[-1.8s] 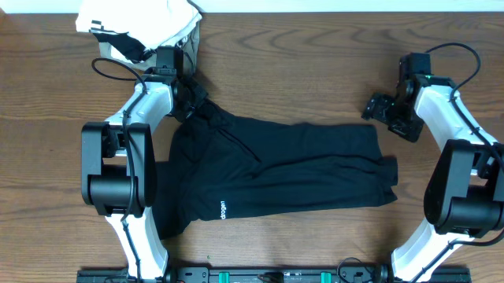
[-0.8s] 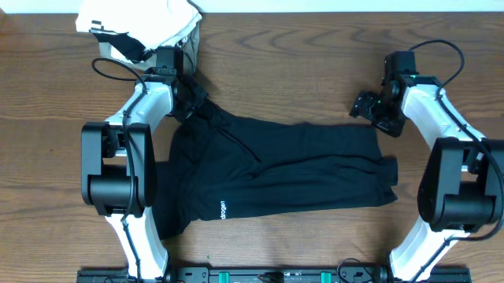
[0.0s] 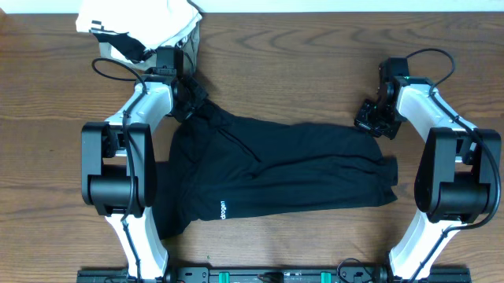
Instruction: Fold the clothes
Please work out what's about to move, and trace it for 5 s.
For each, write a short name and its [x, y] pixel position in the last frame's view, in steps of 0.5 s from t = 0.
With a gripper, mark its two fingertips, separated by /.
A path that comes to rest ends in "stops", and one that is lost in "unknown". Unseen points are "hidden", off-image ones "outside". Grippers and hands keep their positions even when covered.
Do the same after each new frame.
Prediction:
black t-shirt: [264, 170] [264, 169] [264, 170] [265, 177] [269, 180] stops
robot's left gripper: [200, 104]/[201, 103] [203, 103]/[204, 102] [200, 118]/[201, 118] [195, 150]/[196, 149] [194, 160]/[194, 160] [193, 179]/[194, 179] [194, 201]/[194, 200] [187, 206]/[194, 204] [178, 174]/[200, 168] [204, 171]/[204, 171] [218, 191]/[218, 190]
robot's right gripper: [364, 131]/[364, 131] [369, 125]/[369, 125] [370, 129]/[370, 129] [371, 134]/[371, 134] [386, 139]/[386, 139] [390, 144]/[397, 147] [392, 152]/[398, 154] [387, 152]/[396, 156] [347, 127]/[369, 136] [309, 134]/[311, 134] [293, 151]/[293, 151]

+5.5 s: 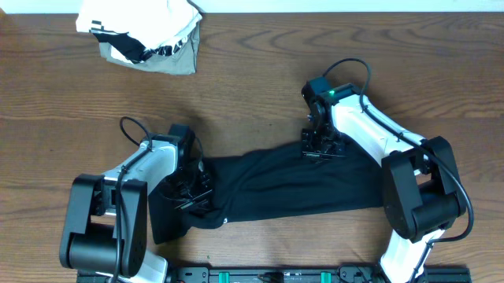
black t-shirt: [269, 185] [263, 187] [258, 189] [258, 189] [258, 189] [258, 189] [258, 187] [262, 189] stops
robot's left gripper: [210, 209]/[211, 209] [197, 209]/[197, 209] [194, 208]/[194, 207] [194, 207]/[194, 207] [194, 207]/[194, 207] [194, 207]/[194, 206] [194, 206]/[195, 206] [195, 203]/[196, 202] [190, 186]/[193, 184] [174, 183]/[203, 172] [173, 183]/[203, 172]
robot's right gripper: [314, 162]/[315, 162] [351, 166]/[351, 166] [286, 146]/[286, 146] [239, 162]/[240, 162] [264, 178]/[268, 178] [308, 167]/[311, 167] [336, 168]/[336, 168] [367, 178]/[367, 178] [383, 161]/[384, 161] [377, 159]/[420, 173] [366, 177]/[404, 194]

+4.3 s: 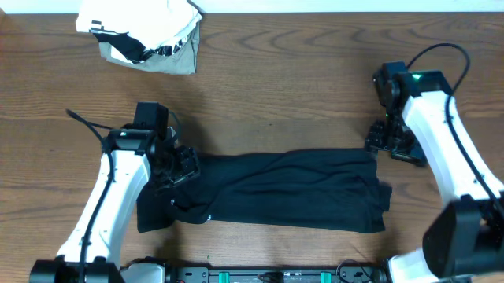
black t-shirt: [263, 189] [263, 189] [263, 189] [263, 189] [263, 189] [262, 189] [270, 185] [294, 175] [295, 176] [292, 176] [287, 177]
robot's right gripper: [376, 157]/[416, 168] [369, 173]/[409, 188] [371, 165]/[407, 186] [365, 186]/[392, 209] [357, 182]/[380, 204] [355, 185]/[369, 200] [360, 185]/[360, 185] [402, 151]/[402, 151] [405, 157]/[405, 157] [364, 159]/[364, 159] [328, 172]/[346, 173]

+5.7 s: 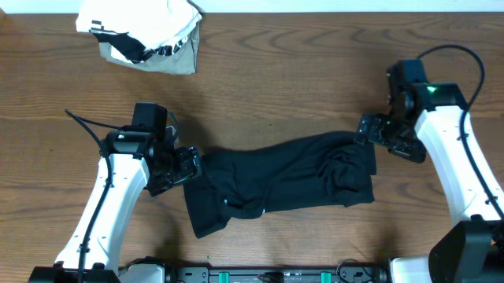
robot's right gripper: [360, 142]/[399, 156] [343, 155]/[374, 171] [352, 152]/[353, 152] [351, 155]/[362, 162] [369, 151]/[397, 168] [356, 160]/[369, 170] [357, 156]/[357, 156] [321, 132]/[321, 132] [303, 143]/[314, 149] [332, 162]/[353, 166] [328, 172]/[339, 175]

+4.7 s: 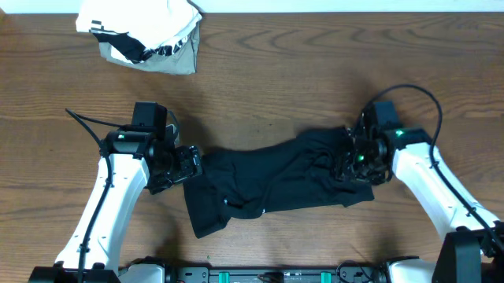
robot's right gripper: [332, 172]/[351, 176] [325, 175]/[325, 175] [301, 193]/[301, 193] [294, 176]/[318, 174] [323, 163]/[348, 162] [313, 178]/[331, 176] [303, 184]/[303, 184] [304, 170]/[304, 170] [322, 159]/[322, 159] [306, 175]/[306, 175] [317, 162]/[328, 163]

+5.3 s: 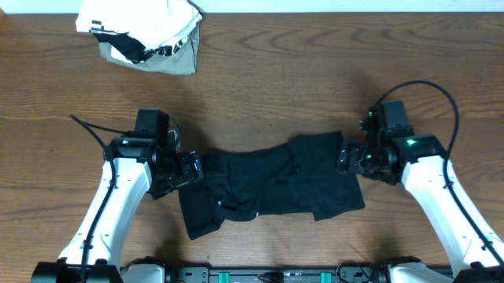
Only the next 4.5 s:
robot's left gripper: [175, 185]/[204, 174] [186, 197]/[212, 184] [192, 196]/[217, 184] [190, 195]/[217, 187] [185, 193]/[213, 186] stops
robot's right gripper: [337, 161]/[368, 169] [343, 162]/[380, 171] [343, 162]/[380, 171] [341, 163]/[377, 172] [336, 169]/[371, 176] [324, 168]/[356, 175] [325, 167]/[357, 167] [322, 166]/[352, 158] [317, 167]/[343, 160] [318, 178]/[331, 177]

